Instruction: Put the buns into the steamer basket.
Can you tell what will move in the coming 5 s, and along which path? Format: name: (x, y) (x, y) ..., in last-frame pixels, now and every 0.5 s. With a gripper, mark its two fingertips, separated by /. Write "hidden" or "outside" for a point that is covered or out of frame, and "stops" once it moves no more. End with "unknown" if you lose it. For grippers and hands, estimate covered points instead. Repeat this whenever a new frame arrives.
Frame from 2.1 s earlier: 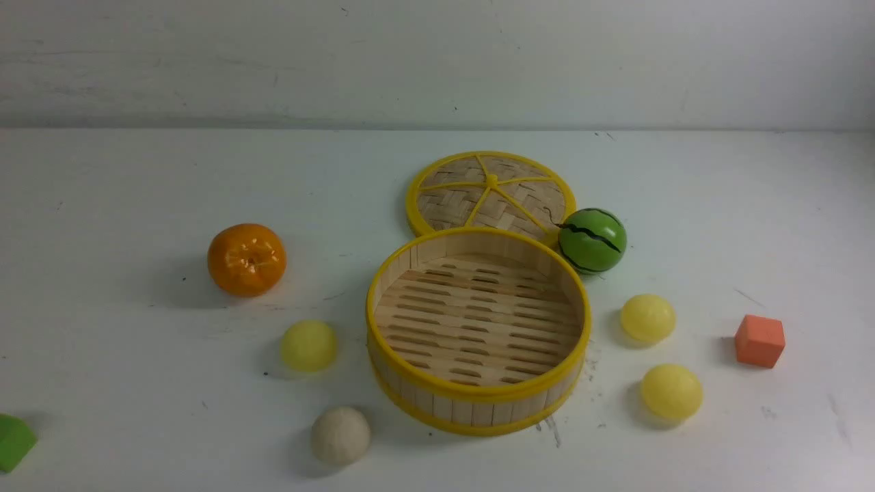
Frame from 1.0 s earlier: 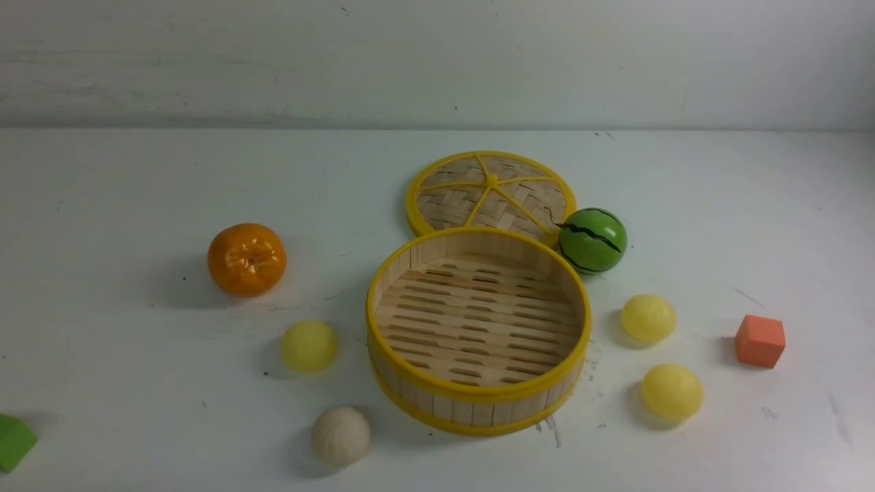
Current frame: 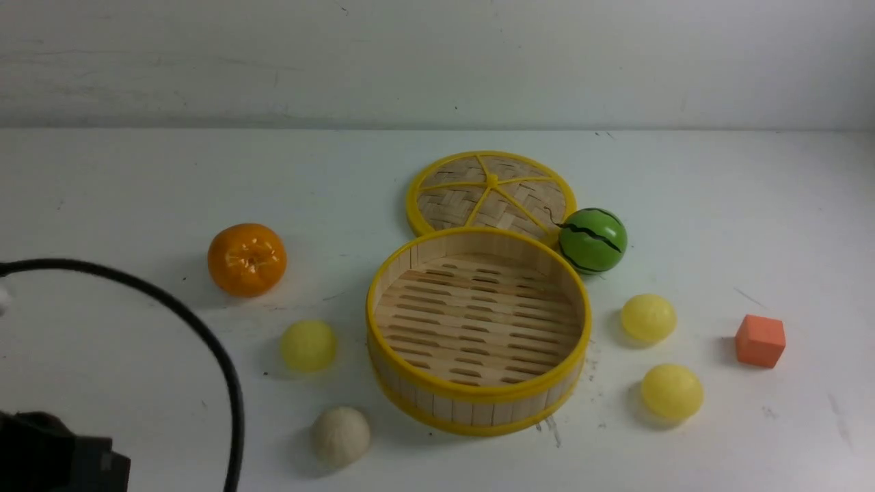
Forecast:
white bun: (340, 435) (340, 435) (340, 435) (341, 435) (358, 409) (425, 302) (426, 308) stops
yellow bun: (309, 346) (309, 346) hidden hidden hidden (309, 346) (309, 346) (309, 346) (309, 346) (309, 347) (334, 308)
robot's left gripper: (108, 483)/(108, 483) (324, 453)/(324, 453) (334, 415)/(339, 416) (333, 416)/(358, 428) (341, 424)/(342, 424) (432, 295)/(433, 295) (406, 273)/(438, 286) (283, 304)/(283, 304) (293, 329)/(317, 337) (302, 331)/(324, 339) (301, 320)/(301, 320)

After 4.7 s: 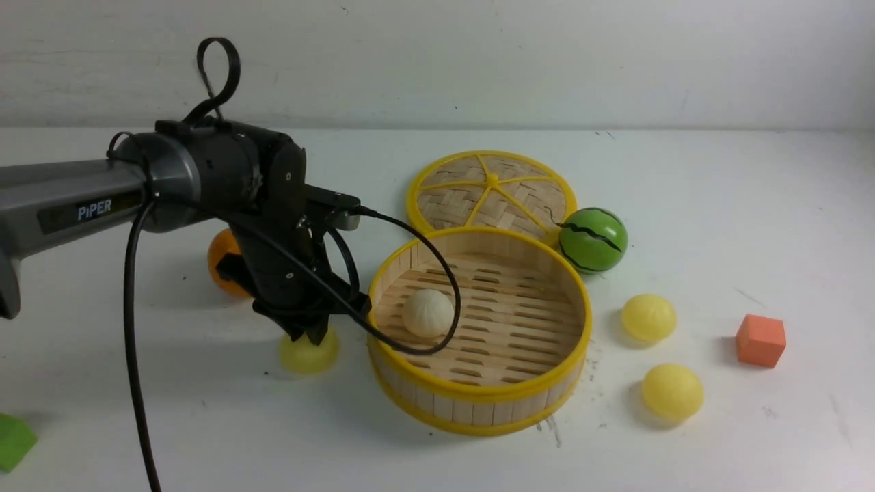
yellow bun: (309, 348) (351, 282) (476, 347) stops
yellow bun: (671, 392) (671, 392) (671, 392) (671, 392) (671, 392) (671, 392) (671, 392) (671, 392) (671, 392) (674, 395) (679, 362)
robot's left gripper: (304, 331)/(321, 337) (349, 267)/(349, 267) (482, 329)/(482, 329) (464, 291)/(507, 309) (413, 240)/(413, 240) (231, 460)/(231, 460) outside outside stops
robot's right gripper: outside outside outside outside outside outside outside (805, 405)/(838, 408) (669, 371)/(695, 371) (659, 374)/(684, 373) (673, 374)/(675, 374)

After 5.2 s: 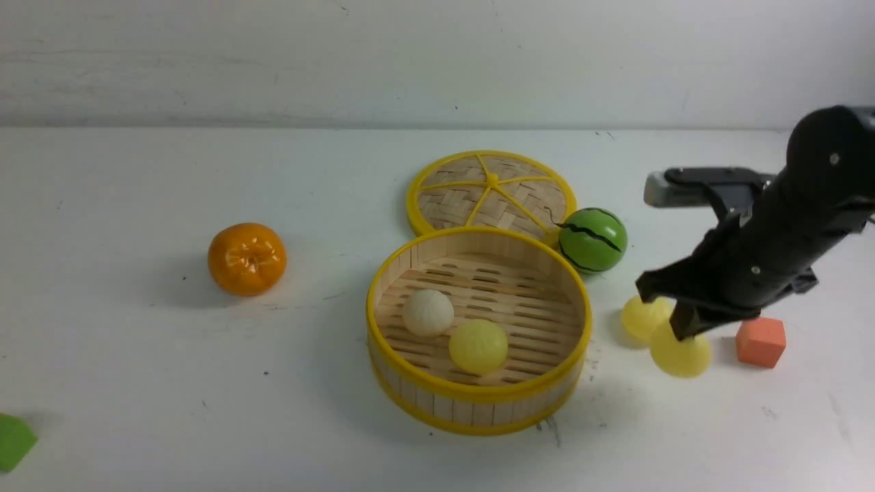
yellow bun: (681, 348) (552, 298) (540, 316) stops
yellow bun: (648, 318) (648, 318) (648, 318) (648, 318) (648, 318) (648, 318) (641, 303) (573, 277) (486, 278) stops
robot's right gripper: (674, 329)/(676, 329) (549, 278)/(551, 277) (530, 279)/(573, 269) (673, 296)/(712, 293) (641, 297)/(665, 298) (640, 294)/(664, 295) (647, 306)/(653, 306) (557, 215)/(559, 215) (479, 271)/(489, 271) (544, 192)/(588, 189) (697, 303)/(697, 303)

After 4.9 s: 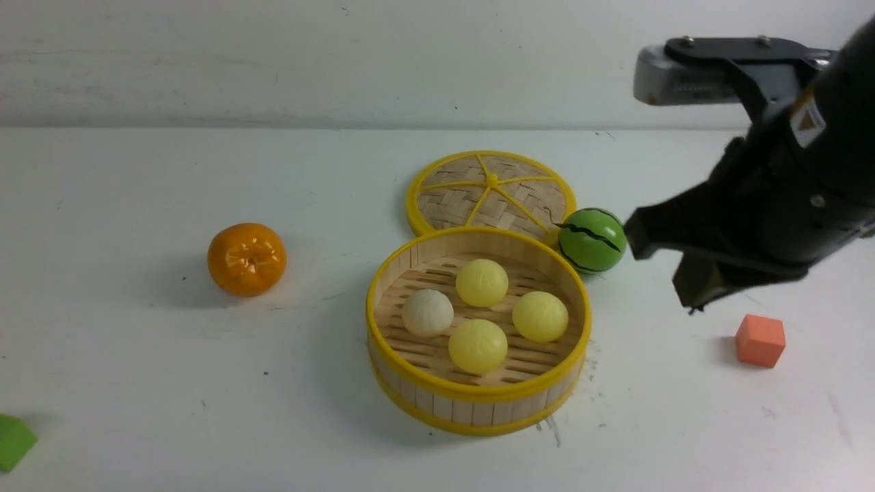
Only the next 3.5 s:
robot's left gripper: outside outside outside outside outside (111, 481)/outside outside outside
robot's right gripper: (679, 284)/(679, 284) (727, 302)/(727, 302) outside outside stops

